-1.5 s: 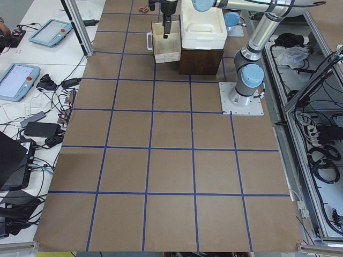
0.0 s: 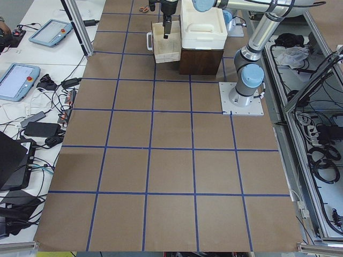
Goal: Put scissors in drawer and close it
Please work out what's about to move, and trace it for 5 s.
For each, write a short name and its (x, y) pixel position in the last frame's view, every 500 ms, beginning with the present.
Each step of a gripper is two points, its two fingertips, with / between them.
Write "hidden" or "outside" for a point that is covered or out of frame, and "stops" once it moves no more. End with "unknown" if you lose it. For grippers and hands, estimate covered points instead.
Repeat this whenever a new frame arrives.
orange-handled scissors: (145, 9) (145, 9) (145, 9) (145, 9) (145, 9) (145, 9) (145, 9) (144, 8) (143, 4) (142, 2) (147, 8)
robot's right gripper: outside outside (151, 3)/(141, 0) (149, 5)/(141, 3) (150, 6)/(141, 4) (149, 7)/(142, 5) (149, 7)/(143, 6) (148, 6)/(145, 5) (147, 1)/(144, 1) outside outside

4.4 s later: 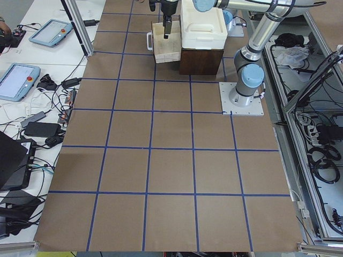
orange-handled scissors: (141, 0) (146, 6) (151, 13) (155, 19) (160, 28) (165, 37) (167, 43) stops
robot's left gripper: (165, 39)/(164, 28) (165, 39)/(164, 28) (165, 39)/(164, 28) (166, 39)/(164, 28) (166, 40)/(165, 28) (166, 40)/(165, 29) (166, 40)/(165, 29) (166, 40)/(165, 29) (163, 43)/(161, 31) (152, 40)/(151, 29) (147, 41)/(146, 31)
robot's right gripper: outside outside (151, 5)/(147, 4) (159, 18)/(155, 17) (164, 27)/(160, 27) (168, 34)/(164, 34) (170, 36)/(165, 37) (169, 29)/(156, 28) (158, 10)/(148, 4) outside outside

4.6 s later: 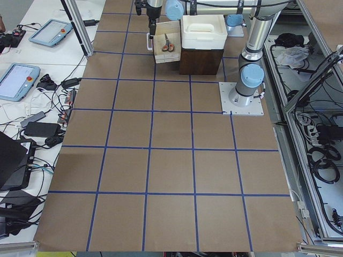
orange-handled scissors: (168, 44) (168, 44) (168, 44) (168, 44) (168, 44) (168, 44) (168, 44) (169, 44) (170, 44) (172, 43) (175, 43)
wooden drawer with white handle: (166, 42) (166, 42) (166, 42) (166, 42) (166, 42) (166, 42) (166, 42) (167, 42) (168, 41) (170, 41) (173, 41)
robot's left gripper: (151, 39)/(150, 29) (146, 41)/(145, 31) (142, 43)/(141, 35) (138, 45)/(137, 37) (140, 52)/(138, 44) (143, 55)/(142, 48) (145, 57)/(144, 49) (148, 58)/(147, 50) (151, 56)/(149, 48) (152, 53)/(150, 45) (153, 49)/(152, 41)

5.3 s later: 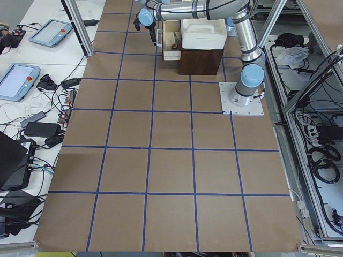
wooden drawer with white handle: (175, 41) (183, 40) (189, 40) stops
robot's left gripper: (156, 46)/(155, 38) (163, 45)/(162, 37) (171, 44)/(170, 37) (173, 43)/(172, 36) (169, 36)/(167, 29) (173, 25)/(173, 17) (180, 19)/(180, 11) (175, 23)/(175, 14) (161, 29)/(161, 19) stops

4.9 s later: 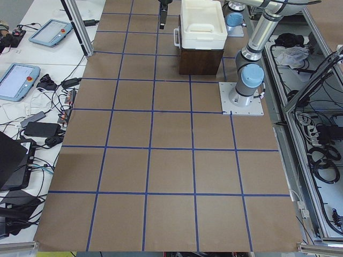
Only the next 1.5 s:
robot's left gripper: (162, 30)/(162, 19) (160, 35)/(160, 24) (159, 41)/(158, 30) (160, 41)/(159, 30)

